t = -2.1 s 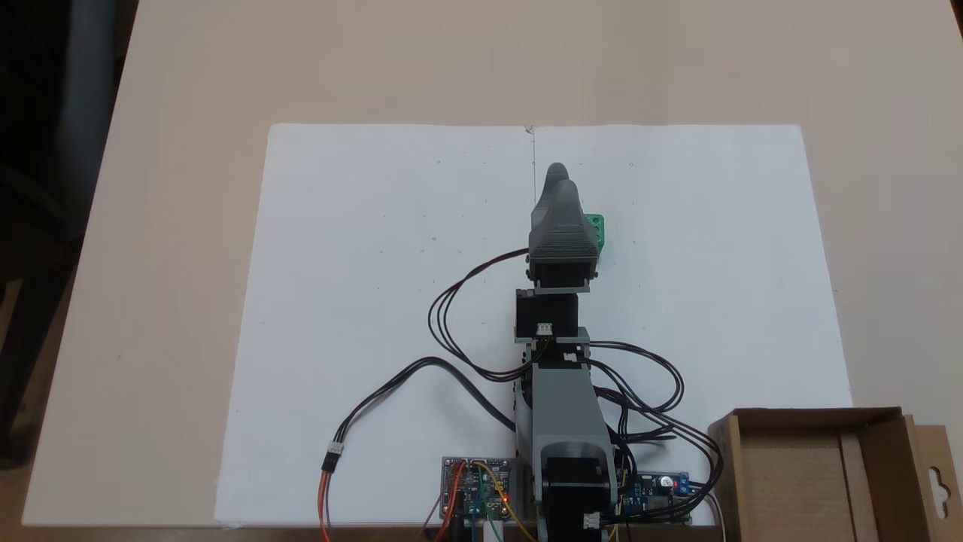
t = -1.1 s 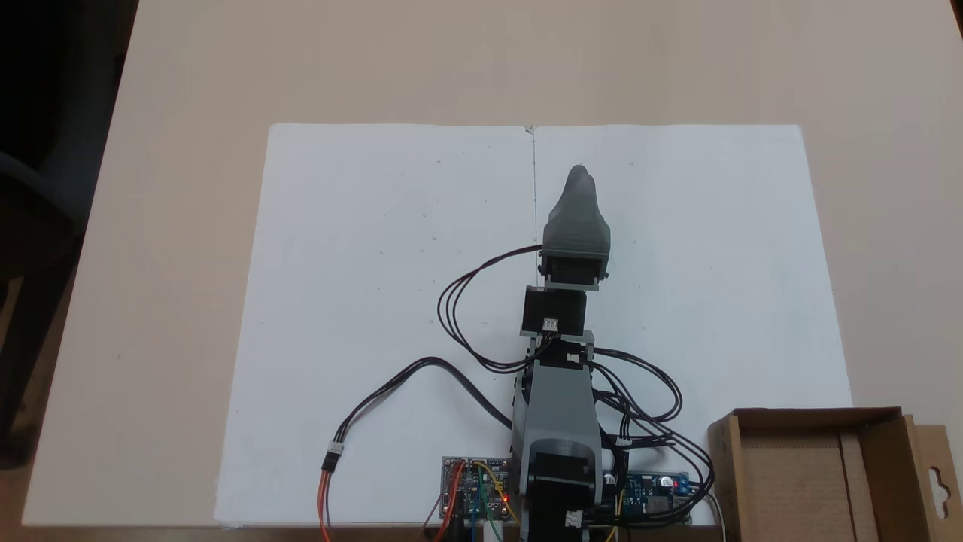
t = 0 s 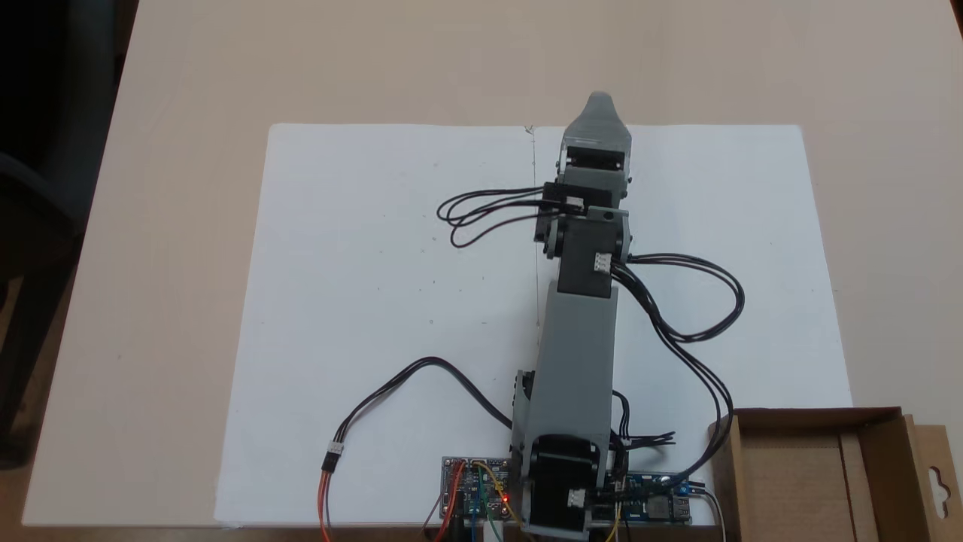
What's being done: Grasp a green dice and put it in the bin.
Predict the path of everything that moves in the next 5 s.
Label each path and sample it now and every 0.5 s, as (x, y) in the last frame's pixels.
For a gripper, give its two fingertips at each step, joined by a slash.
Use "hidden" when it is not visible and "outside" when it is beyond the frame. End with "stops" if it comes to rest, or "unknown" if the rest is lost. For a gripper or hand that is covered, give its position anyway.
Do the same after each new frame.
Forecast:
gripper: (602, 61)/(588, 119) (579, 155)/(569, 215) (593, 193)/(575, 246) (628, 187)/(598, 231) (624, 168)/(596, 212) (612, 159)/(591, 205) (605, 153)/(590, 202) (598, 172)/(584, 219) (596, 169)/(582, 215) (598, 177)/(580, 222) (595, 186)/(578, 229)

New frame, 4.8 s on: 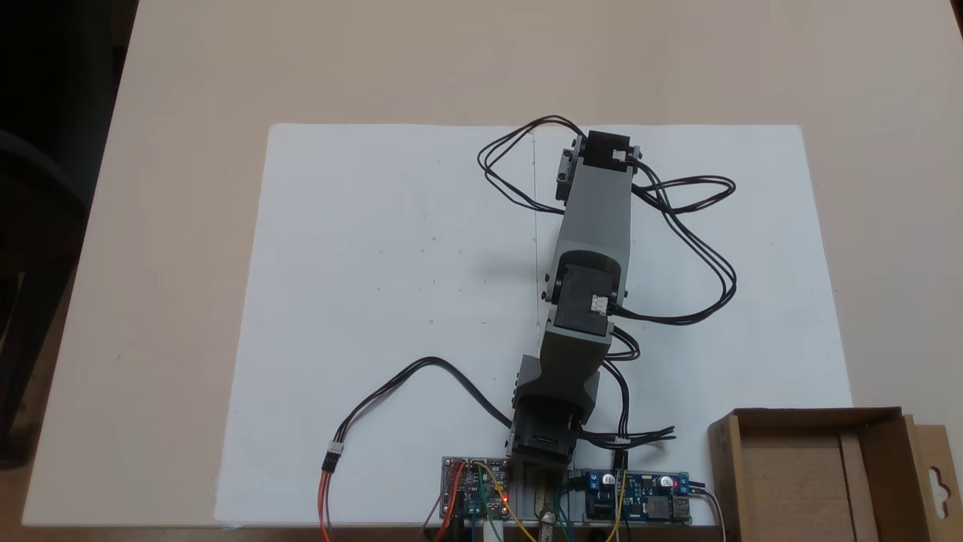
gripper: (598, 177)/(580, 221) (595, 184)/(578, 227) (602, 187)/(584, 227) (598, 207)/(588, 228) (616, 148)/(605, 172) (739, 162)/(716, 183) (880, 311)/(843, 316) (899, 448)/(861, 435) (909, 494)/(848, 463) outside/(917, 400) (814, 79)/(769, 135)

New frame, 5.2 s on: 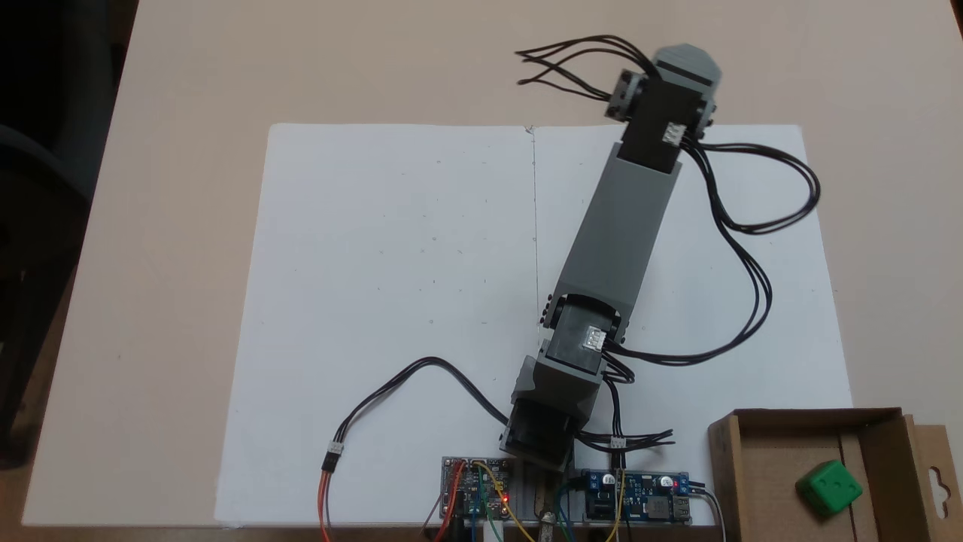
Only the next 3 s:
gripper: (685, 20)/(663, 84) (537, 22)/(538, 84) (559, 100)/(555, 154) (557, 88)/(553, 133) (552, 150)/(547, 189) (547, 177)/(543, 207) (555, 172)/(549, 184)

